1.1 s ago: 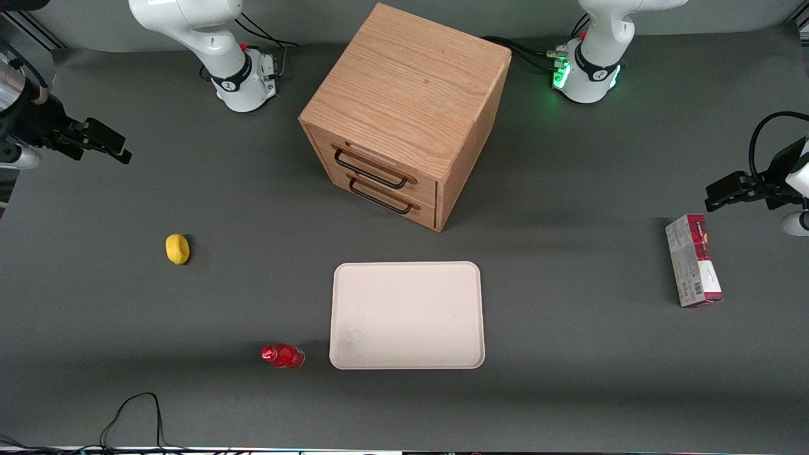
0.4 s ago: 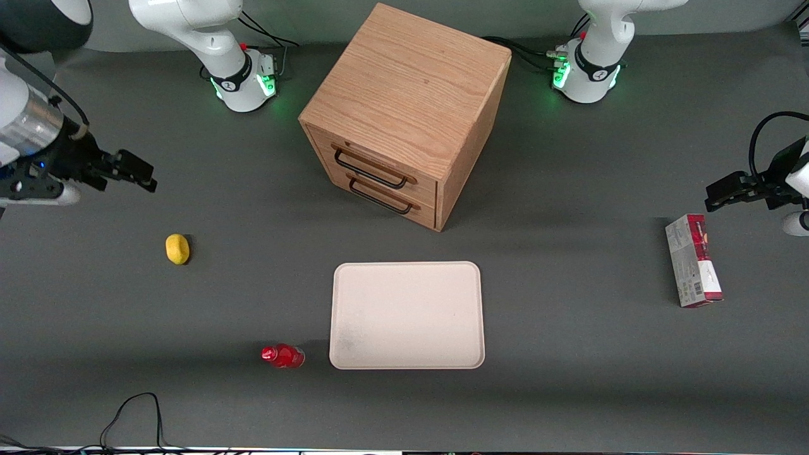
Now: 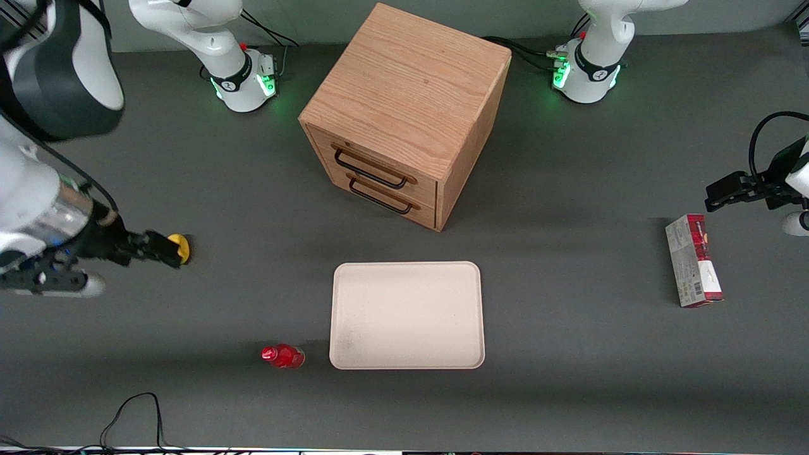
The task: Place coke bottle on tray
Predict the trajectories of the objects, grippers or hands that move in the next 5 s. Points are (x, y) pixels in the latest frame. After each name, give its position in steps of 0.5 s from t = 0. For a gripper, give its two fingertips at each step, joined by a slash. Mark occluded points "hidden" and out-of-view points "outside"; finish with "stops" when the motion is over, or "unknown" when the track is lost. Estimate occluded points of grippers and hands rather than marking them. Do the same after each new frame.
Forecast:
red coke bottle: (283, 356) (283, 356) (283, 356) (283, 356) (284, 357) (286, 358) (244, 331) (302, 318) (331, 331) (340, 339) (343, 340)
gripper: (133, 263)/(179, 265) (202, 339)/(245, 339) (241, 352)/(281, 350) (255, 359)/(293, 356) (269, 359)/(289, 357) (269, 360)/(283, 359) (210, 330)/(228, 331) (279, 311)/(296, 314) (316, 328)/(332, 331) (324, 335)/(338, 337) (323, 338)/(346, 342)

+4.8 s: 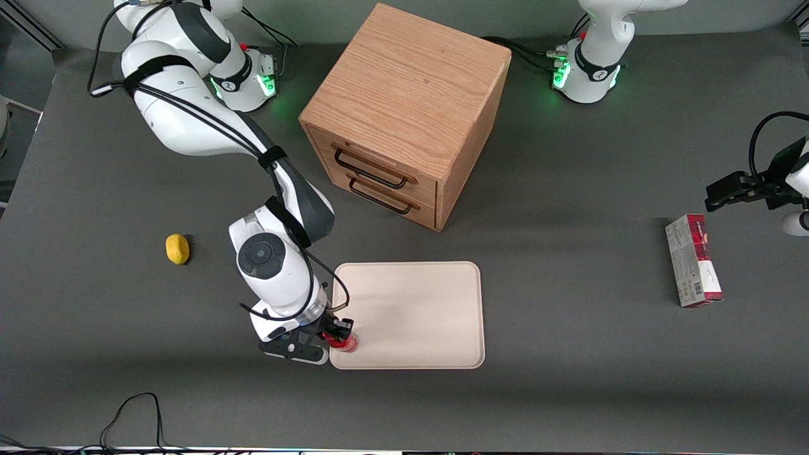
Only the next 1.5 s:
gripper: (326, 337)/(342, 339) (311, 339)/(349, 345) (226, 286)/(270, 288) (115, 194)/(159, 199)

